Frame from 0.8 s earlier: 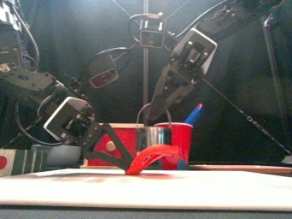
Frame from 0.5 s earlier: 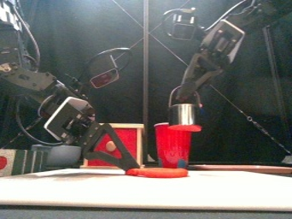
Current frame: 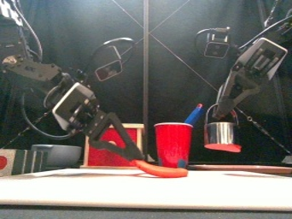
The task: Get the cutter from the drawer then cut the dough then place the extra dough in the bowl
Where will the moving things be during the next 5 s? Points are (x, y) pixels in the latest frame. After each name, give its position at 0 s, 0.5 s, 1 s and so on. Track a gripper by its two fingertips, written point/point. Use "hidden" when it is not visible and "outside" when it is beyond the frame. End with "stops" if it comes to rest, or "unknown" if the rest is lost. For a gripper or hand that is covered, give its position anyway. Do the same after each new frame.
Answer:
red dough ring: (159, 170) (160, 165) (157, 169) (155, 172) (155, 172) (155, 172) (152, 114) (116, 109) (81, 110) (69, 128) (64, 134)
metal cutter with handle: (221, 129) (224, 155) (225, 156) stops
red dough disc: (223, 148) (227, 172) hidden hidden hidden hidden hidden hidden hidden hidden hidden
robot's left gripper: (135, 144)/(136, 144) (139, 129)/(140, 125) (138, 132)/(141, 128) (137, 151)/(141, 152) (139, 158)/(141, 159) (141, 156)/(143, 156) (144, 90)/(147, 85) (115, 77)/(118, 73) (78, 94)/(82, 91) (64, 114)/(69, 111) (54, 123)/(67, 113)
robot's right gripper: (219, 106)/(216, 110) (216, 129)/(212, 133) (213, 118)/(206, 130) (192, 105)/(188, 118) (192, 111)/(188, 122) (192, 113)/(188, 124) (188, 116)/(186, 126) (185, 117)/(183, 126) (181, 117)/(181, 126) (181, 123)/(181, 131) (179, 127)/(179, 135)

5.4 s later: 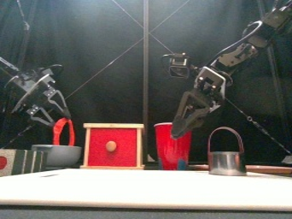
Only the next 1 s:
robot's left gripper: (55, 123)/(68, 112) (55, 123)/(69, 111) (64, 115)/(72, 105)
robot's right gripper: (175, 124)/(176, 132) (170, 130)/(172, 137) (162, 121)/(163, 128)

